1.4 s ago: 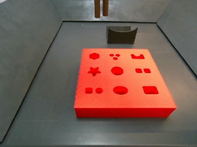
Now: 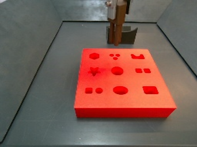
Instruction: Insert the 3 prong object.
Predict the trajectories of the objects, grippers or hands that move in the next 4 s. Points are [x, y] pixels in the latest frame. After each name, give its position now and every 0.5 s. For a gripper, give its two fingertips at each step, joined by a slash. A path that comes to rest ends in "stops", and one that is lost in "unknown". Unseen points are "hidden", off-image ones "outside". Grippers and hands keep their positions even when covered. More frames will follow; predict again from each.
brown three-prong peg: [117, 22] [116, 22] [116, 30] [119, 35] [119, 39] [118, 42] [116, 45] [117, 52] [117, 53]
gripper: [124, 13]/[112, 17] [122, 14]/[112, 18] [122, 24]/[111, 27] [126, 28]/[116, 31] [125, 32]/[115, 35] [126, 34]/[116, 37] [121, 39]/[111, 42] [123, 49]/[114, 52] [123, 50]/[113, 53]

